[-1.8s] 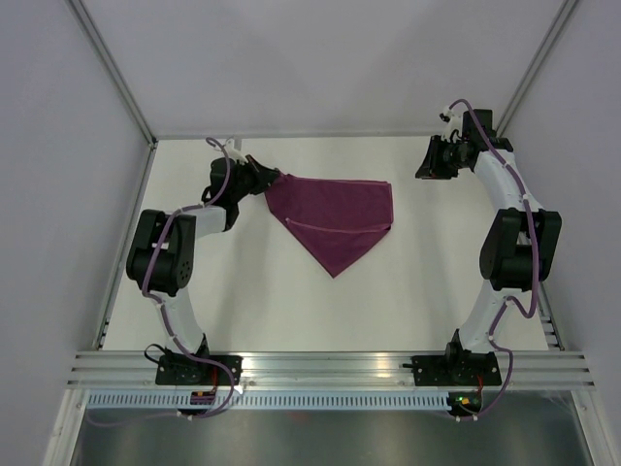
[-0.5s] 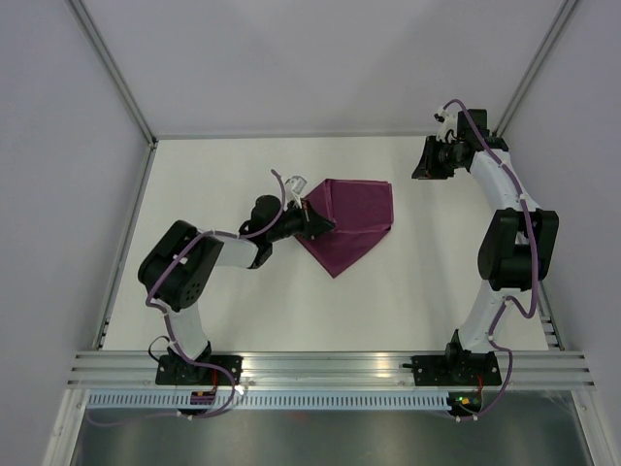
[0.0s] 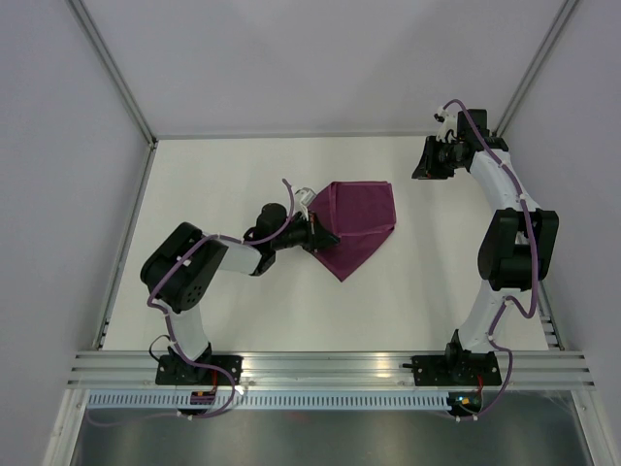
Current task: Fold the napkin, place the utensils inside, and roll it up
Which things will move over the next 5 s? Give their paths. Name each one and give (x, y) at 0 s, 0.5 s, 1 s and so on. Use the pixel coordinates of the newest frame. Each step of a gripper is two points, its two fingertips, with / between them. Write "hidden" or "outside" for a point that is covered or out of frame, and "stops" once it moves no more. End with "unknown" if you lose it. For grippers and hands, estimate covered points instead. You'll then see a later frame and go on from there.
robot's left gripper: (340, 240)/(340, 240) (341, 251)/(341, 251) (340, 255)/(341, 255) (338, 256)/(342, 259) (338, 259)/(342, 261) (338, 248)/(342, 252) (304, 174)/(327, 187) (232, 138)/(260, 131) (232, 147)/(260, 140) (237, 157)/(264, 151) (240, 161)/(267, 156)
robot's right gripper: (414, 176)/(419, 176) (414, 176)/(418, 176) (412, 176)/(416, 177) (410, 178)/(415, 178) (410, 178)/(414, 178) (410, 178)/(414, 179) (377, 179)/(382, 178) (316, 229)/(322, 224) (313, 251)/(323, 240) (315, 257)/(324, 246) (315, 260)/(323, 250)

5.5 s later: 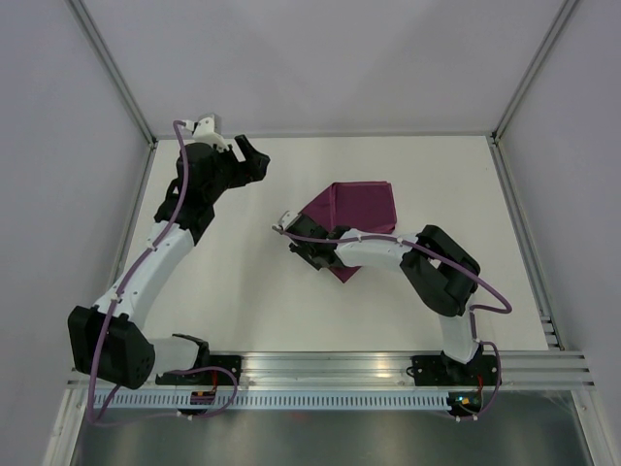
robot's left gripper: (241, 163)/(267, 157) (242, 165)/(267, 159) (236, 182)/(261, 175) (244, 214)/(268, 214) (248, 217)/(275, 226) (251, 174)/(285, 189) (260, 163)/(294, 181) (269, 170)/(300, 189) (334, 244)/(346, 274) (346, 278)/(344, 303) (346, 265)/(346, 280)
robot's right gripper: (317, 257)/(322, 251) (321, 252)/(321, 251) (335, 259)/(335, 259) (344, 269)/(344, 269) (346, 275)/(346, 275) (347, 274)/(347, 274) (356, 285)/(355, 275) (359, 274)/(360, 256) (373, 225)/(385, 211) (380, 226)/(391, 217) (381, 222)/(392, 214)

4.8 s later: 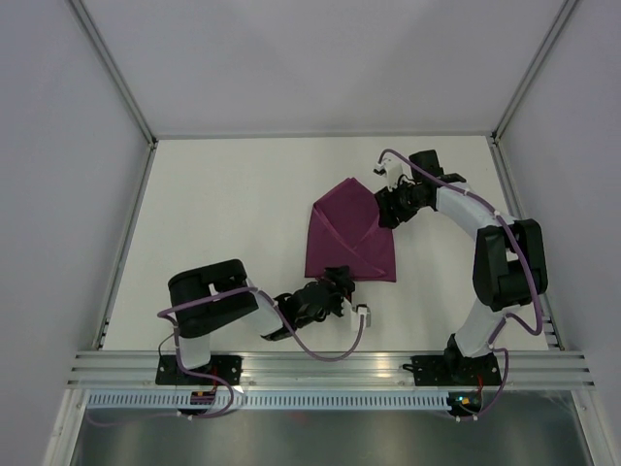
robot's left gripper: (350, 267)/(351, 285) (348, 265)/(348, 278) (348, 272)/(348, 272) (348, 271)/(348, 271) (349, 266)/(349, 266) (348, 271)/(348, 271) (345, 274)/(346, 277) (345, 270)/(345, 280) (340, 247)/(343, 259) (325, 228)/(331, 237) (320, 224)/(326, 232)
robot's right gripper: (380, 224)/(391, 215) (380, 219)/(391, 211) (380, 219)/(390, 211) (387, 218)/(397, 208) (397, 239)/(407, 224) (385, 273)/(391, 251) (379, 271)/(385, 251) (378, 275)/(382, 254) (373, 264)/(377, 249) (362, 276)/(365, 259) (357, 288)/(358, 270)

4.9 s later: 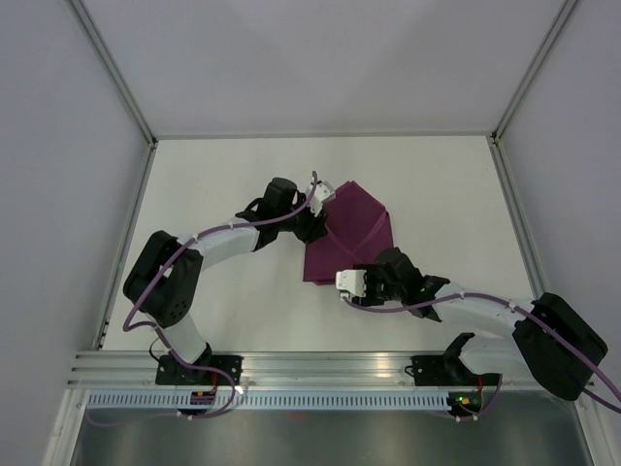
robot's left gripper: (320, 224)/(327, 232) (318, 222)/(324, 230) (317, 223)/(324, 230) (315, 214)/(317, 217) (303, 205)/(305, 207) (338, 240)/(342, 250) (349, 280)/(348, 292) (355, 274)/(354, 289) (357, 264)/(357, 280) (358, 274)/(357, 279) (357, 277)/(357, 277)
robot's right gripper: (358, 291)/(359, 273) (354, 286)/(354, 273) (349, 277)/(349, 274) (353, 271)/(353, 271) (356, 272)/(356, 272) (358, 276)/(358, 276) stops

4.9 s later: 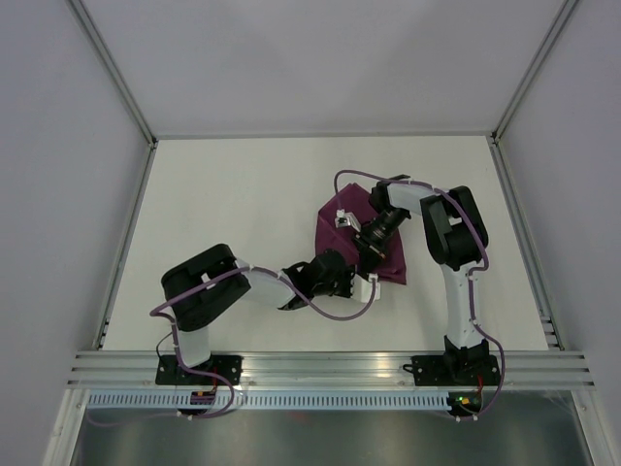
robot's left gripper: (357, 276)/(357, 276) (354, 281)/(354, 281) (347, 279)/(347, 279) (348, 281)/(348, 281) (347, 281)/(347, 281) (347, 281)/(347, 281) (343, 273)/(345, 276) (335, 252)/(339, 255) (312, 214)/(320, 218) (345, 247)/(349, 261) (355, 273)/(355, 289)
robot's right gripper: (362, 276)/(362, 276) (364, 255)/(365, 250) (384, 251)/(387, 242) (363, 275)/(365, 259) (359, 288)/(359, 269) (356, 285)/(356, 270) (355, 273)/(355, 271) (357, 268)/(357, 267) (357, 267)/(357, 266) (358, 275)/(358, 275) (361, 279)/(361, 279)

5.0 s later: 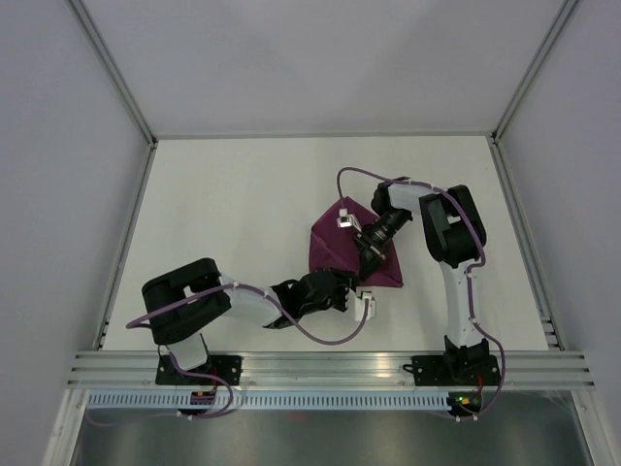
maroon cloth napkin: (354, 248) (355, 248) (359, 248) (361, 249) (361, 249) (363, 256) (362, 257) (361, 256) (361, 256) (356, 254) (352, 251)
robot's left gripper: (355, 272)/(355, 288) (361, 274)/(360, 289) (362, 276)/(361, 284) (364, 279)/(363, 282) (364, 283)/(364, 284) (365, 291)/(365, 291) (363, 288)/(363, 288) (363, 286)/(363, 286) (363, 286)/(363, 286) (362, 285)/(362, 285) (359, 278)/(360, 282)
robot's right gripper: (361, 279)/(361, 279) (362, 279)/(362, 279) (364, 279)/(364, 279) (366, 280)/(366, 280) (367, 275)/(368, 273) (385, 233)/(389, 226) (396, 250)/(400, 239) (377, 293)/(378, 279) (365, 296)/(365, 282) (364, 290)/(364, 282) (361, 285)/(361, 280)

